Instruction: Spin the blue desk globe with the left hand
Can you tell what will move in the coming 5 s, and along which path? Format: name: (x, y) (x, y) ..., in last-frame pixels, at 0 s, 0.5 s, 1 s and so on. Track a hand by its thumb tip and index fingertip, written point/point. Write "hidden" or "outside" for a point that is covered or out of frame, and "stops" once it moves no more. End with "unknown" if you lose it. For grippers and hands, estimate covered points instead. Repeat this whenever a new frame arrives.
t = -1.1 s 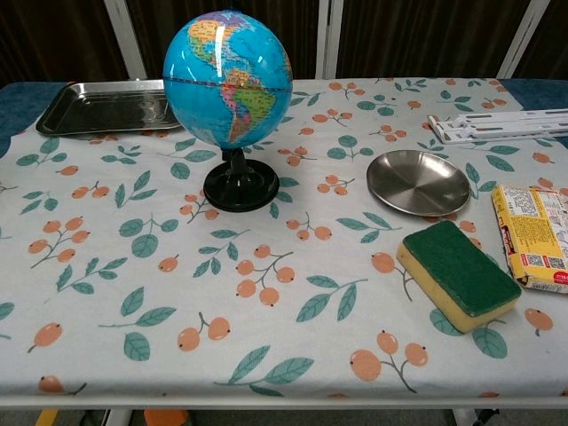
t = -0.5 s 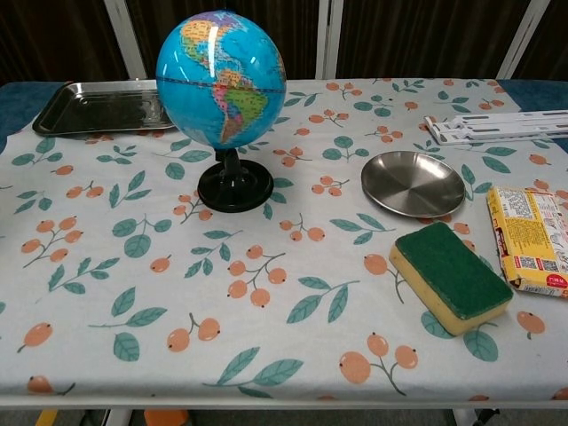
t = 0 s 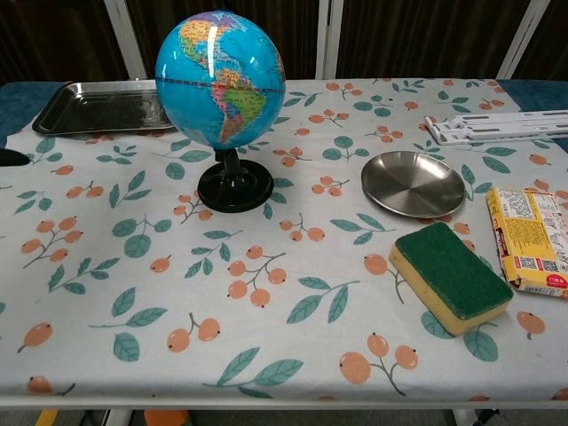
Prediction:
five-fingered robot hand: (29, 161)/(67, 0) (130, 170)/(203, 24) (162, 171)/(235, 35) (140, 166)/(206, 34) (124, 157)/(184, 18) (147, 158)/(214, 12) (156, 167)/(226, 32) (131, 164)/(194, 34) (114, 151)/(170, 11) (149, 162)/(216, 17) (153, 166)/(219, 32)

